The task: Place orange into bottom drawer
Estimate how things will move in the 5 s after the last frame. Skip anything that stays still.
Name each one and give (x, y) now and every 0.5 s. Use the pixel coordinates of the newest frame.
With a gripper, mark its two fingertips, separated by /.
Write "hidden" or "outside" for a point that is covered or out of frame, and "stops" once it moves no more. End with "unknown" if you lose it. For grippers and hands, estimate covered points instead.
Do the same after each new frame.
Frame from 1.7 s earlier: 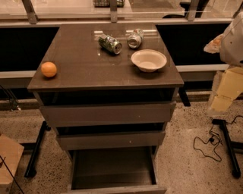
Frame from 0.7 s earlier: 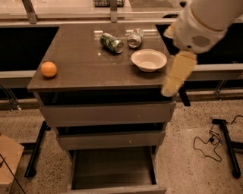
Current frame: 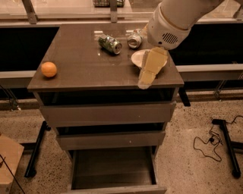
orange: (49, 70) (49, 70) (49, 70) (49, 70) (49, 70) (49, 70) (49, 70) (49, 70) (49, 70) (51, 69) (57, 64)
robot gripper: (143, 86)/(141, 33) (131, 88)/(129, 37) (114, 87)/(112, 40) (96, 85)/(93, 42) (78, 83)/(74, 44) (62, 82)/(56, 43) (49, 81)/(42, 43) (46, 85)/(39, 50) (47, 84)/(43, 58) (50, 79)/(49, 61) (56, 74)/(56, 56)

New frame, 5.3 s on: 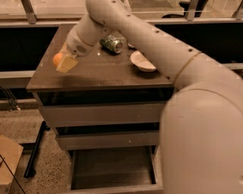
orange: (61, 61) (79, 72) (102, 94) (109, 121) (113, 140) (115, 143) (118, 151) (120, 157) (119, 159) (117, 158) (115, 158)
robot gripper: (60, 70)/(61, 53) (76, 83)/(79, 65) (98, 106)/(101, 88) (105, 133)/(109, 116) (108, 152)/(112, 136) (110, 155)/(114, 140) (112, 160)/(116, 148) (114, 165)/(117, 154) (113, 166)/(116, 156) (111, 164)/(114, 155) (109, 163)/(112, 155)

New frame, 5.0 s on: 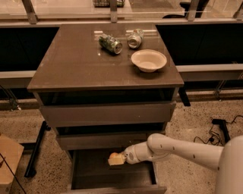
orange: (115, 158) (113, 158) (112, 159) (113, 161) (114, 164) (114, 167) (115, 170) (115, 172) (114, 173) stops
robot gripper: (109, 163)/(112, 155) (108, 163)/(111, 156) (107, 164)/(110, 156) (108, 165)/(111, 158) (109, 167)/(111, 161) (110, 170)/(112, 164) (112, 173)/(114, 167) (111, 174)/(113, 169) (111, 176)/(113, 170) stops

